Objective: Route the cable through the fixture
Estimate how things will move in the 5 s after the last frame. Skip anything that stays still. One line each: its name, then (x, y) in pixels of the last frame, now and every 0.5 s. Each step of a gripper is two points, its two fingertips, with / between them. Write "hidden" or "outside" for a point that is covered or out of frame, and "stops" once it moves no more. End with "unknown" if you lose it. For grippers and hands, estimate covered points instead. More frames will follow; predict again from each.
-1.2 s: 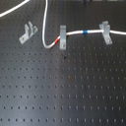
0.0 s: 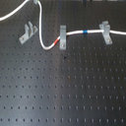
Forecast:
white cable with colored bands: (52, 46) (53, 47) (52, 46) (51, 44) (51, 43) (52, 44) (52, 44) (52, 45) stops
robot gripper: (36, 4)/(37, 2) (32, 15)/(33, 12) (24, 20)/(25, 18) (19, 23)/(20, 20) (18, 24)/(19, 21) (20, 25)/(21, 23) (22, 27)/(23, 24) (23, 25)/(25, 23) (25, 23)/(27, 21) stops

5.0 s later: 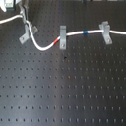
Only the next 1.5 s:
robot gripper: (25, 23)/(27, 22) (25, 26)/(27, 24) (24, 27)/(27, 25) (24, 27)/(26, 25)

